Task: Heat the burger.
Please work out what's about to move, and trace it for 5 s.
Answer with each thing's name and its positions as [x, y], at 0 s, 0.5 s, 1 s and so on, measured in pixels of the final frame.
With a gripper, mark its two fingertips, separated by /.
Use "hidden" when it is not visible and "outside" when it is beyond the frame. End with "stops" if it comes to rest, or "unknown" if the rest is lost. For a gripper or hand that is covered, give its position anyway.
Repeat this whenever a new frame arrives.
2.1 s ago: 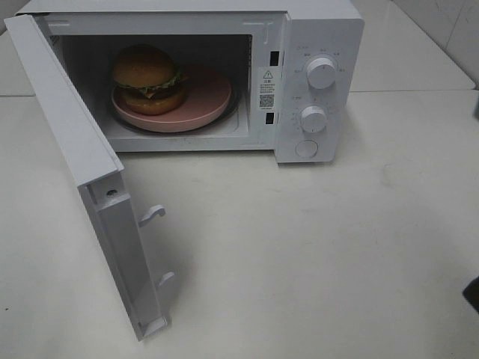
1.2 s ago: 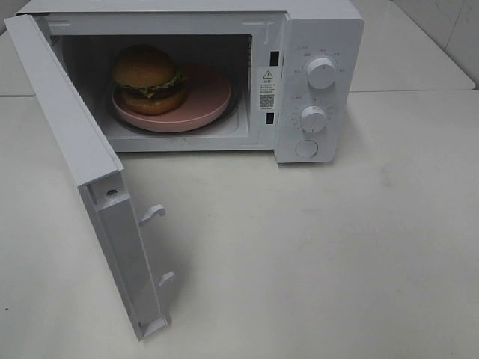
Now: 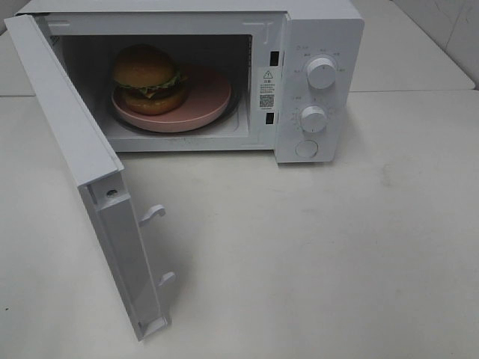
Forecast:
white microwave door: [88, 169] [88, 169] [88, 169] [88, 169] [88, 169] [88, 169] [88, 169] [88, 169] [104, 158] [145, 121] [157, 97]
left gripper: outside outside outside outside outside outside outside outside [58, 116]/[62, 122] [119, 100]/[124, 105] [163, 87]/[168, 91]

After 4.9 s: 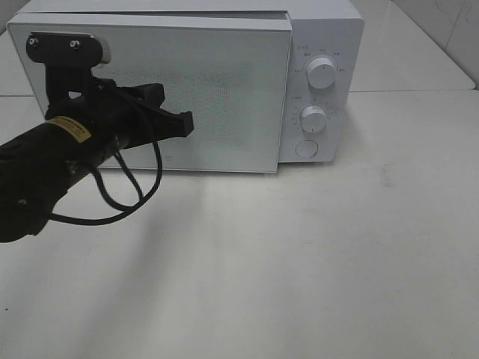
left gripper: [157, 89]/[162, 93] [185, 77]/[191, 81] [211, 75]/[217, 78] [230, 89]/[237, 92] [251, 131]/[258, 135] [242, 206]/[248, 211] [165, 235]/[172, 240] outside outside outside outside

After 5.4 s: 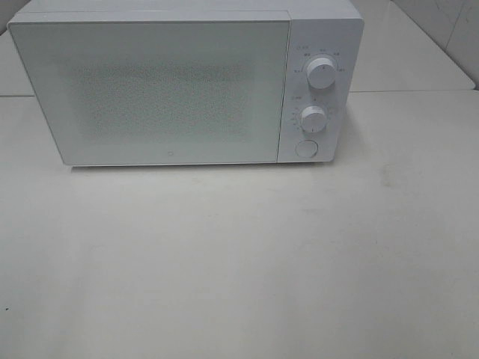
right gripper: outside outside outside outside outside outside outside outside [463, 97]/[478, 87] [422, 70]/[452, 57] [404, 89]/[436, 87]

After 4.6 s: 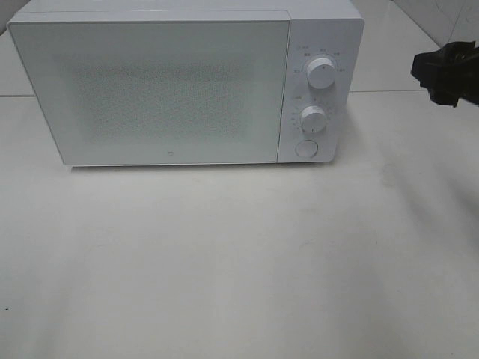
right gripper: [414, 64]/[446, 52] [401, 96]/[434, 96] [347, 122]/[404, 126] [327, 122]/[384, 125] [307, 122]/[363, 124] [287, 123]/[343, 123] [288, 117]/[341, 117] [289, 117]/[341, 117] [296, 117]/[333, 117] [300, 117]/[328, 117] [301, 115]/[327, 120]

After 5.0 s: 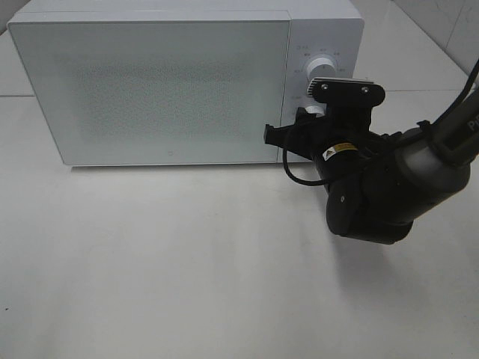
right gripper: [301, 115]/[327, 120] [305, 109]/[323, 128] [311, 106]/[317, 132] [317, 107]/[310, 132] [319, 107]/[309, 132] [318, 107]/[309, 132] [317, 113]/[310, 137] [311, 141]/[317, 158] [305, 169]/[323, 179] [319, 193]/[351, 194] [347, 204]/[386, 196]

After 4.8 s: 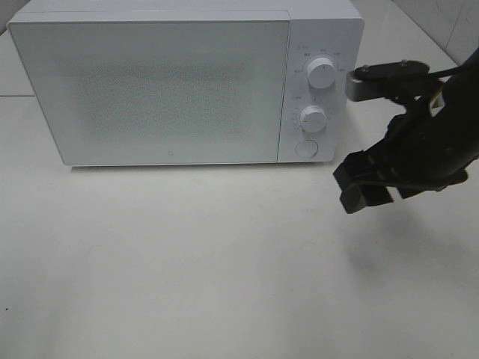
right gripper: [347, 204]/[386, 196] outside outside outside outside outside outside outside [426, 84]/[464, 75] [376, 84]/[420, 75] [358, 111]/[417, 104]

